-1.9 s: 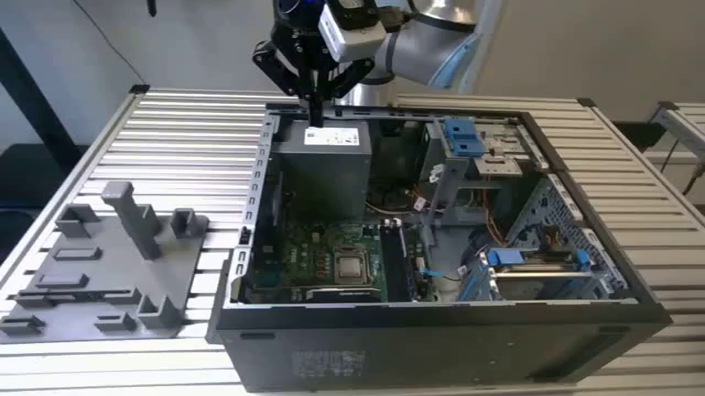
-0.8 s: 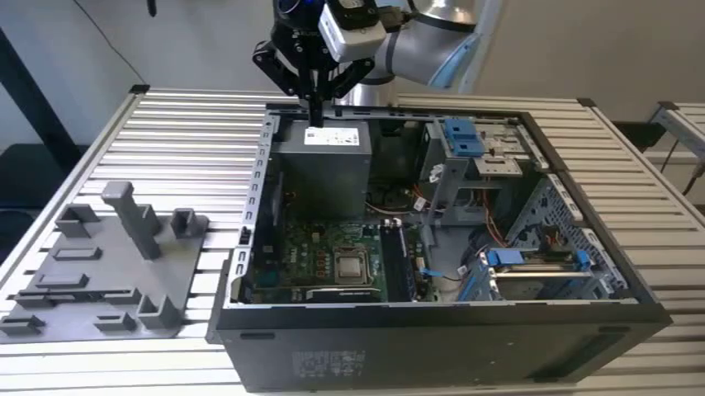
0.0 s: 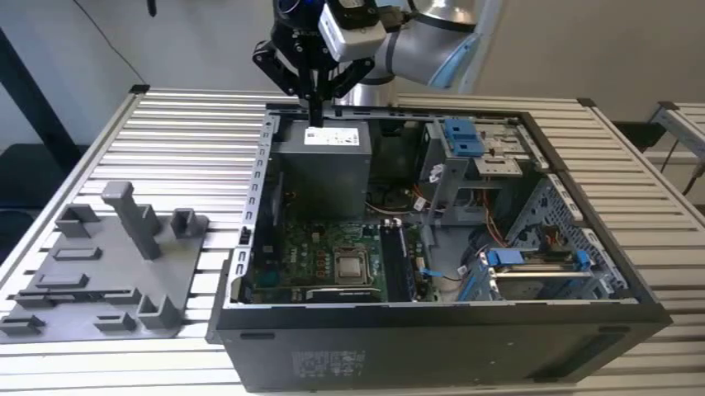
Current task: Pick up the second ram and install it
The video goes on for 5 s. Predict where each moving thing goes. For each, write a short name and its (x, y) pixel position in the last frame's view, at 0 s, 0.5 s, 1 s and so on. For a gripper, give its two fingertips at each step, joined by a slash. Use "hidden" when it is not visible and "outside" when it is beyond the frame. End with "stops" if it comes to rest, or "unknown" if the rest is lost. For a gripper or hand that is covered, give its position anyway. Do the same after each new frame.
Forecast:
gripper: (317, 104)/(317, 104) (315, 103)/(315, 103) (311, 103)/(310, 103) (304, 104)/(303, 104) (297, 104)/(296, 104) (289, 104)/(288, 104) (279, 105)/(279, 105) (269, 105)/(268, 105) (256, 106)/(255, 106) (243, 106)/(242, 106) (229, 107)/(229, 107)

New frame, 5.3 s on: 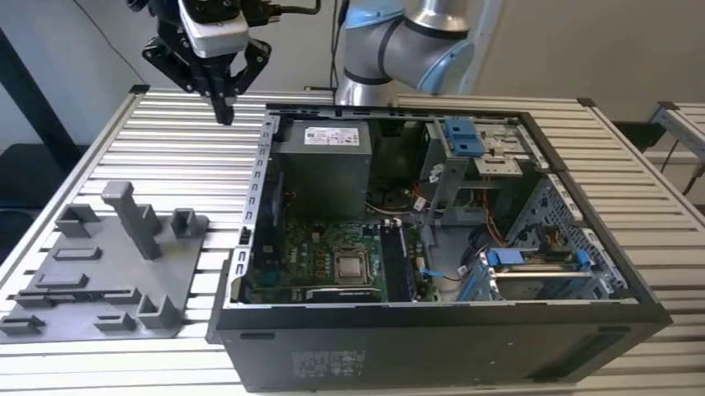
gripper: (220, 107)/(220, 107) (205, 108)/(205, 108) (194, 108)/(193, 108) (176, 109)/(175, 109) (160, 110)/(159, 110) (143, 110)/(143, 110) (129, 111)/(129, 111) (118, 111)/(118, 111) (107, 112)/(106, 112) (94, 112)/(94, 112) (78, 113)/(77, 113)

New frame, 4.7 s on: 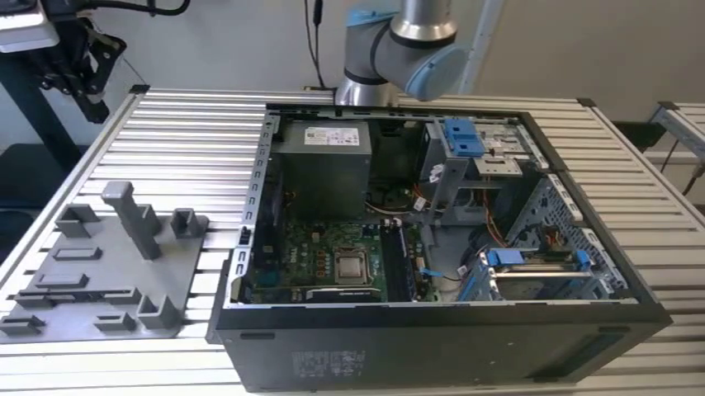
gripper: (88, 113)/(87, 113) (71, 113)/(70, 113) (57, 114)/(56, 114) (51, 114)/(51, 114) (50, 117)/(49, 117) (47, 123)/(46, 123) (44, 130)/(43, 130) (39, 139)/(39, 139) (34, 152)/(33, 152) (32, 163)/(32, 163) (32, 167)/(32, 167)

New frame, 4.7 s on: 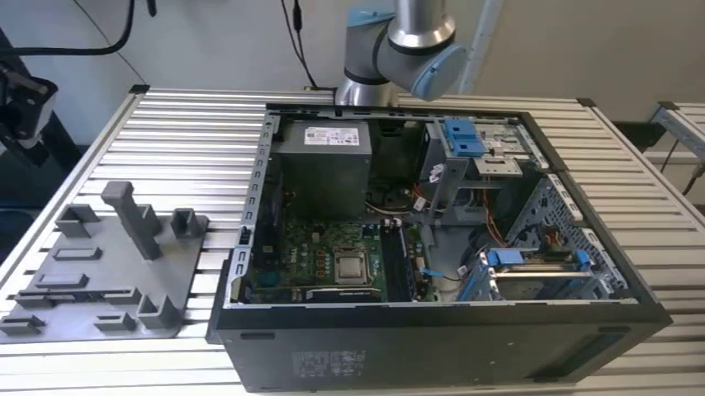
gripper: (32, 165)/(32, 165) (30, 169)/(30, 169) (23, 176)/(22, 176) (16, 188)/(15, 188) (12, 197)/(12, 197) stops

